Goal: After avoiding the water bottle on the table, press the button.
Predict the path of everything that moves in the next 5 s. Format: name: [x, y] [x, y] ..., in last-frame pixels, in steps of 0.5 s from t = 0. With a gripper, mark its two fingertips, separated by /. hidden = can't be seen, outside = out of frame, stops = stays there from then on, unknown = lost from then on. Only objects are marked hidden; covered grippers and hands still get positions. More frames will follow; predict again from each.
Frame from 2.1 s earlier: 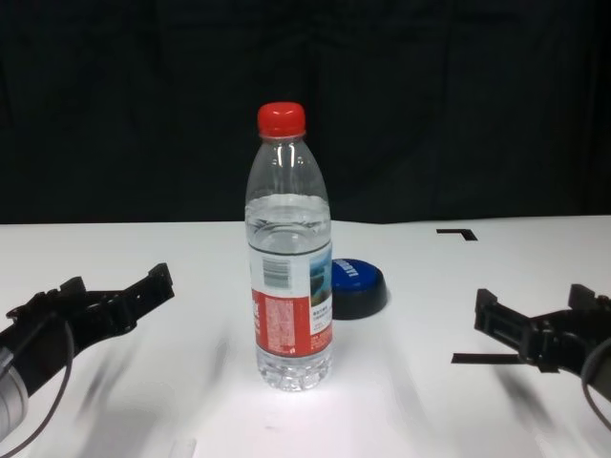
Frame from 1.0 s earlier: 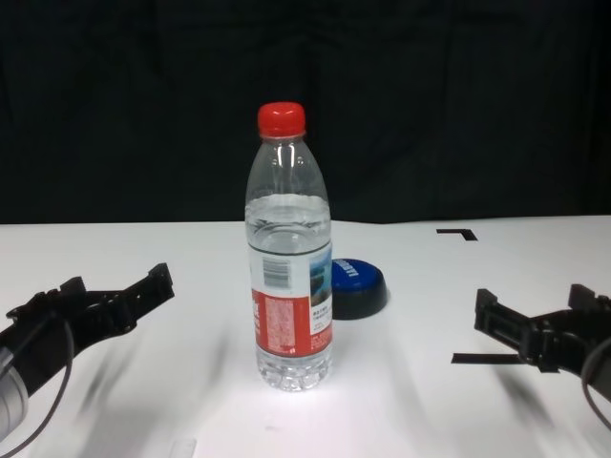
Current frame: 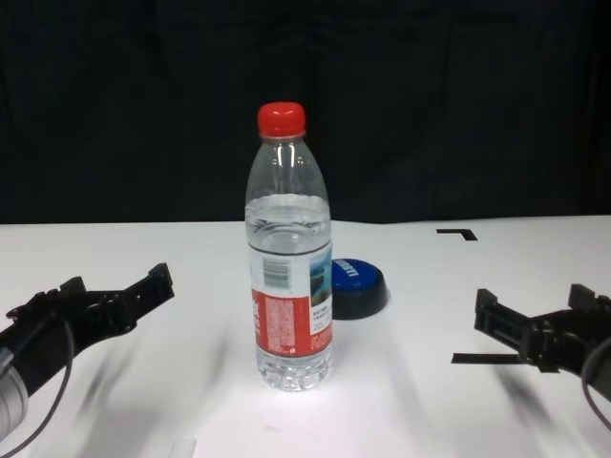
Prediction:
robot's left gripper: [52, 256]/[139, 264] [51, 255]/[139, 263] [47, 247]/[135, 257] [50, 230]/[139, 246] [59, 217]/[148, 240] [67, 217]/[157, 243] [78, 217]/[168, 244] [86, 222]/[176, 250] [96, 230]/[186, 260] [113, 230]/[201, 260] [128, 226]/[213, 256]

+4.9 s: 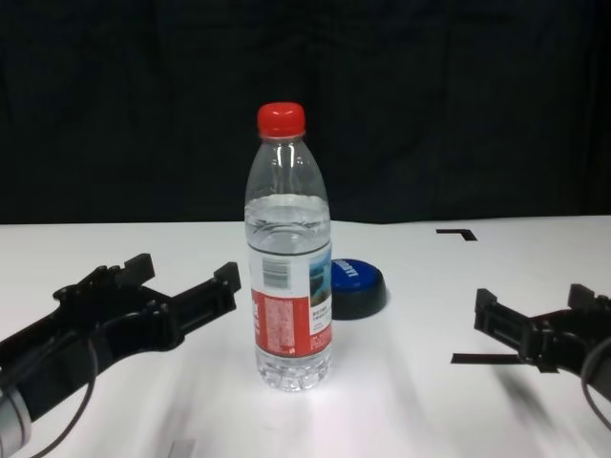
robot's left gripper: [125, 227]/[211, 257] [138, 227]/[221, 256] [149, 225]/[231, 254] [163, 221]/[243, 251] [176, 216]/[255, 246] [186, 212]/[264, 241] [190, 210]/[267, 240] [180, 208]/[259, 238] [156, 207]/[237, 236] [128, 206]/[213, 234] [92, 202]/[181, 230]

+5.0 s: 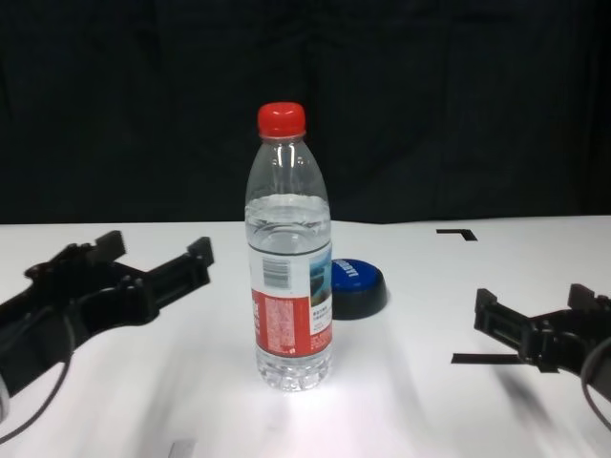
robot's left gripper: [92, 202]/[181, 230] [52, 204]/[147, 231] [28, 210]/[127, 236] [21, 218]/[122, 243] [21, 227]/[123, 251] [20, 227]/[121, 250] [22, 217]/[120, 241] [31, 208]/[125, 232] [39, 200]/[129, 224] [49, 194]/[136, 218] [61, 188]/[145, 212]

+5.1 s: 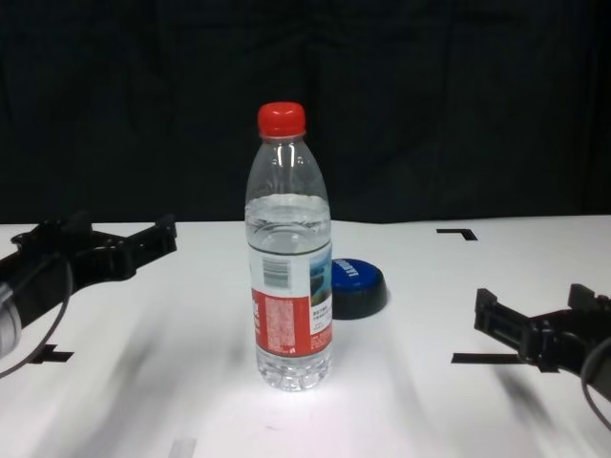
robot's left gripper: [63, 186]/[147, 211] [72, 184]/[153, 208] [81, 181]/[160, 205] [92, 177]/[169, 201] [99, 177]/[175, 200] [107, 177]/[181, 200] [113, 177]/[186, 200] [122, 177]/[193, 199] [130, 175]/[199, 198] [141, 173]/[209, 196] [152, 171]/[219, 194]

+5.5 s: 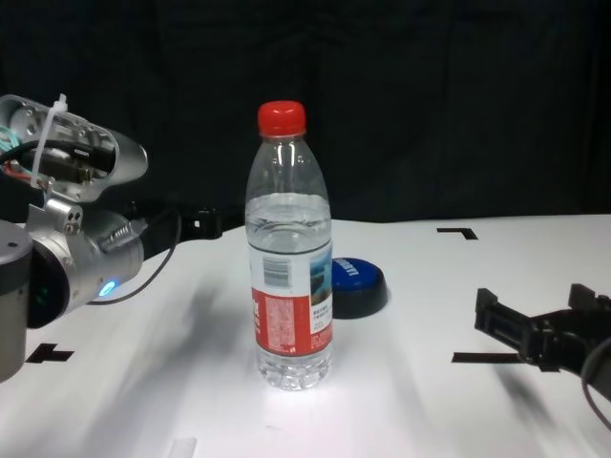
robot's left gripper: [163, 170]/[229, 193] [177, 168]/[242, 190] [189, 167]/[253, 189] [197, 168]/[260, 190] [197, 167]/[260, 189] [179, 164]/[244, 186] [156, 160]/[223, 183] [133, 156]/[204, 178] [110, 154]/[185, 176] [94, 152]/[171, 175] [78, 153]/[157, 177]

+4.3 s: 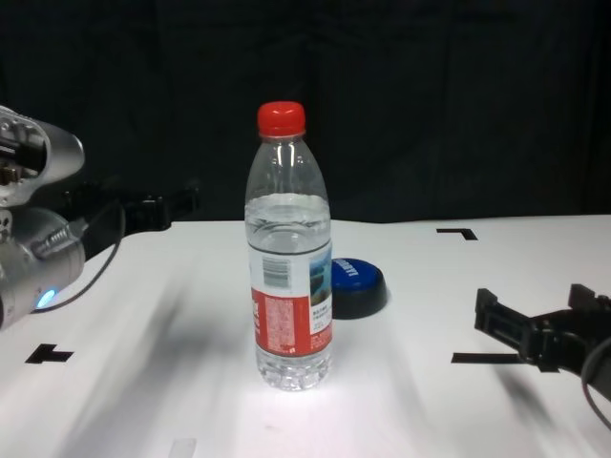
robot's left gripper: [100, 153]/[176, 176] [84, 152]/[163, 176] [66, 156]/[148, 179] [50, 161]/[135, 184] [42, 166]/[129, 189] [39, 171]/[128, 195] [36, 174]/[127, 198] [31, 176]/[123, 200] [24, 182]/[118, 207] [12, 187]/[108, 211] [1, 190]/[100, 214]

